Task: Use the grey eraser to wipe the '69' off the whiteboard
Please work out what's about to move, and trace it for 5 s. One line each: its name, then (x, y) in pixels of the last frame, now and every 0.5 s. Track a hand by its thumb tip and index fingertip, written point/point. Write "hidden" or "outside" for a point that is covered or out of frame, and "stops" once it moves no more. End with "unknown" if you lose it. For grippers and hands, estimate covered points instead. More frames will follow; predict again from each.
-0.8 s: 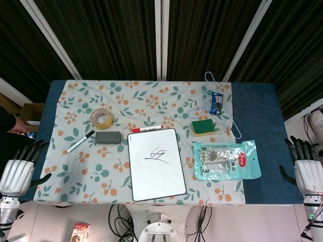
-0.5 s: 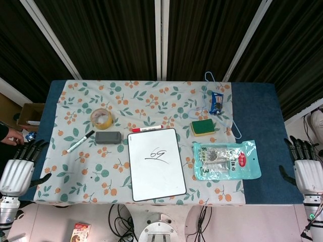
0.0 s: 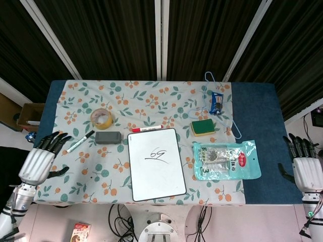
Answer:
grey eraser: (108, 138) (108, 138) (108, 138) (108, 138) (108, 138) (108, 138) (110, 138) (124, 149) (145, 164) (156, 168) (160, 164)
left robot hand: (68, 168)/(71, 137) (106, 157)/(114, 129) (116, 152)/(122, 128) (114, 148)/(119, 129) (111, 145)/(115, 129) (111, 144)/(114, 130) (113, 144)/(115, 130) (126, 156)/(130, 142) (146, 172)/(152, 157) (157, 175)/(164, 161) (161, 171)/(167, 158)
right robot hand: (279, 164)/(284, 137) (288, 165)/(294, 138) (292, 166)/(298, 139) (292, 165)/(298, 138) (291, 165)/(298, 138) (291, 165)/(297, 138) (291, 165)/(297, 138) (291, 165)/(298, 138) (294, 165)/(302, 138) (300, 164)/(309, 138) (304, 164)/(313, 138)

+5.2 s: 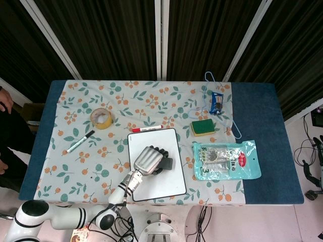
grey eraser: (160, 162) (159, 156) (155, 144) (154, 143) (158, 151) (161, 165) (149, 151) (145, 154) (147, 167) (132, 163) (95, 143)
left robot hand: (162, 169)/(168, 156) (161, 163)/(166, 149) (157, 151)/(160, 137) (156, 150)/(159, 136) (160, 158)/(165, 144) (162, 172)/(170, 158) (151, 158)/(156, 144) (147, 161)/(151, 147) (148, 175)/(154, 160) (134, 171)/(139, 156) (98, 150)/(99, 136)
right robot hand: (305, 163)/(314, 138) (308, 164)/(318, 138) (311, 164)/(321, 139) (310, 164)/(320, 139) (309, 164)/(318, 139) (307, 164)/(317, 139) (308, 165)/(317, 139) (306, 164)/(315, 139) (306, 164)/(315, 139) (304, 164)/(312, 139) (299, 163)/(306, 138)

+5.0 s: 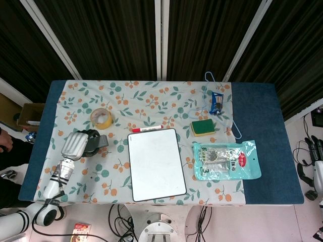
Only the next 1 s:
grey eraser: (95, 143) (93, 151) (93, 151)
left robot hand: (98, 150)/(99, 136) (96, 158)/(97, 143) (92, 161)/(94, 132)

